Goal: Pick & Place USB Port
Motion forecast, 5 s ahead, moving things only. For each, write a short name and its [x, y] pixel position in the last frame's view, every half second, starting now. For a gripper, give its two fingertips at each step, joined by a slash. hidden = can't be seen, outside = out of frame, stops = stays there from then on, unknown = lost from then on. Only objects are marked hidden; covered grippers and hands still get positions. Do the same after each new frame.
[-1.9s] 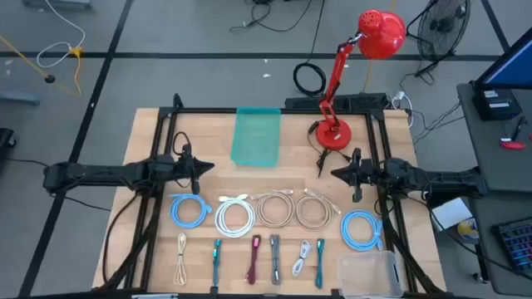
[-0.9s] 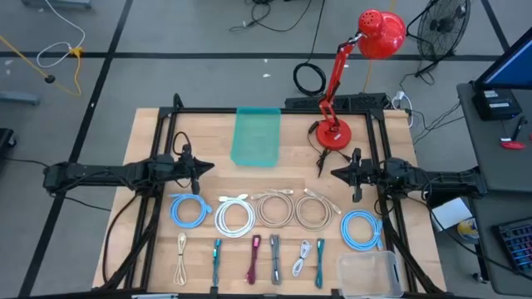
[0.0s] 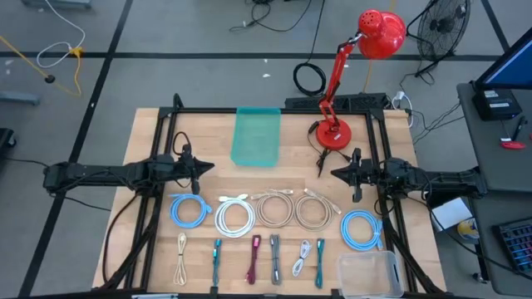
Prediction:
robot's left gripper: [215, 165]/[215, 166] [215, 165]/[215, 166] [213, 161]/[214, 162] [213, 159]/[213, 160] [209, 145]/[210, 145] [216, 164]/[216, 165] [244, 185]/[244, 191] [243, 185]/[242, 197] [233, 188]/[233, 200] [235, 193]/[234, 204] [231, 199]/[231, 202]
robot's right gripper: [331, 173]/[331, 173] [331, 173]/[331, 173] [331, 173]/[331, 173] [331, 173]/[331, 173] [331, 173]/[331, 173] [331, 173]/[331, 173] [331, 173]/[331, 173] [332, 171]/[332, 170] [348, 158]/[348, 158] stops

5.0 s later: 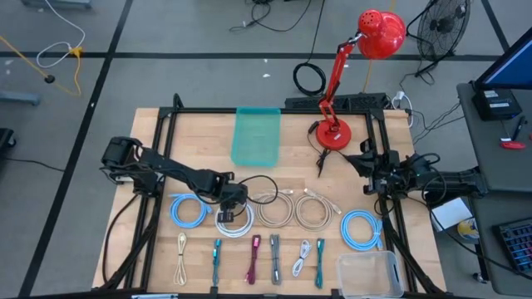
white coiled cable: [234, 216] [254, 167] [264, 137] [259, 140] [254, 149] [254, 150] [254, 149] stops
robot's left gripper: [231, 199]/[231, 202] [249, 161]/[250, 164] [256, 105]/[257, 107] [255, 125]/[255, 128] [253, 136]/[253, 138] [255, 134]/[255, 138] [255, 128]/[256, 136] [257, 185]/[256, 185] [261, 178]/[261, 178] [264, 178]/[264, 178] [265, 166]/[265, 166]

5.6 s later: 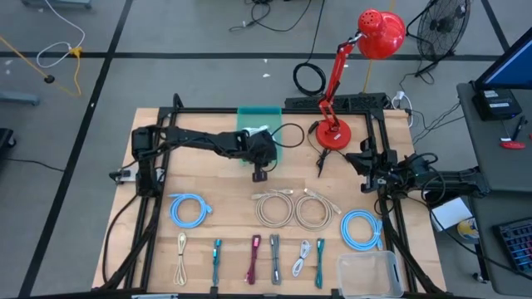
robot's left gripper: [270, 160]/[270, 160] [278, 164]/[278, 164] [264, 183]/[264, 183] [226, 210]/[226, 210] [209, 213]/[209, 214] [214, 193]/[215, 194] [213, 162]/[214, 162] [205, 147]/[205, 147] stops
robot's right gripper: [344, 157]/[344, 157] [343, 157]/[343, 157] [342, 158]/[342, 158] [342, 158]/[342, 158] [345, 156]/[345, 156] [348, 155]/[348, 154] [316, 173]/[316, 173] [284, 215]/[282, 207] [295, 261]/[291, 253] [297, 247]/[296, 238] [305, 268]/[303, 260]

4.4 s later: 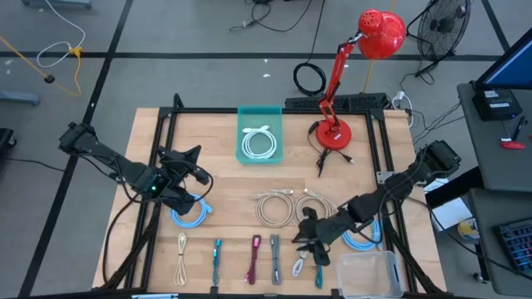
small white bundled cable: [301, 258] [301, 258] hidden hidden hidden hidden [293, 261] hidden hidden [374, 267] [370, 268]
robot's right gripper: [296, 249]/[294, 239] [307, 265]/[305, 257] [301, 271]/[297, 262] [306, 265]/[300, 256] [305, 252]/[300, 243] [303, 250]/[302, 247] [299, 265]/[298, 262] [366, 261]/[366, 257] [376, 273]/[377, 271] [384, 269]/[385, 266] [376, 271]/[378, 264]

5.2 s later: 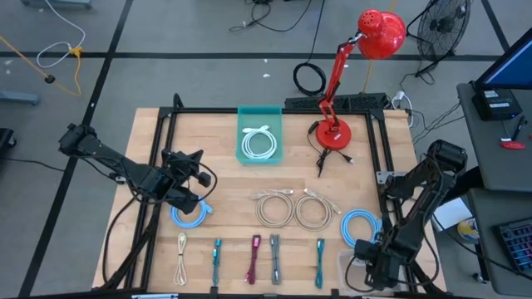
cream bundled cable: [180, 259] [180, 259] [180, 259] [180, 259] [180, 259] [180, 259] [180, 259] [180, 259] [182, 259] [190, 254] [234, 227]
robot's left gripper: [203, 150]/[204, 150] [204, 150]/[204, 150] [204, 150]/[205, 150] [223, 181]/[223, 182] [213, 233]/[215, 238] [177, 261]/[183, 267] [177, 260]/[184, 264] [176, 254]/[183, 257] [180, 257]/[185, 259] [202, 254]/[203, 254] [237, 225]/[237, 225]
robot's right gripper: [371, 276]/[373, 268] outside/[336, 295] [294, 265]/[290, 257] [274, 188]/[274, 181] [285, 189]/[285, 181] [285, 191]/[285, 183] [286, 194]/[286, 186] [285, 192]/[285, 184] [285, 192]/[285, 184] [285, 193]/[285, 185] [284, 225]/[280, 216]

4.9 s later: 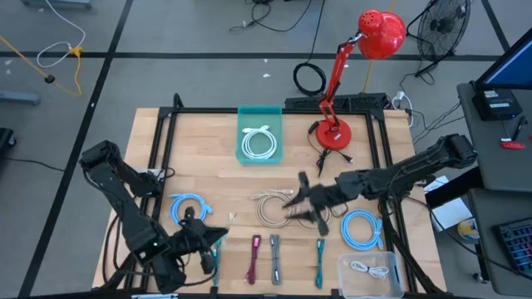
cream bundled cable: [228, 229] [257, 219] [267, 220] [271, 219] [275, 217] [296, 227] [339, 252] [362, 271] hidden [370, 281] [370, 281]
robot's left gripper: [230, 229]/[230, 229] [259, 220]/[259, 220] [268, 221]/[268, 221] [273, 219]/[273, 219] [274, 218]/[274, 218] [254, 223]/[256, 230] [247, 218]/[249, 225] stops
robot's right gripper: [284, 219]/[281, 210] [280, 225]/[276, 216] [272, 219]/[269, 210] [273, 222]/[270, 213] [272, 219]/[271, 216] [284, 219]/[284, 219] [343, 243]/[343, 242] [360, 274]/[360, 273] [370, 285]/[370, 284] [368, 290]/[368, 288] [367, 292]/[366, 284]

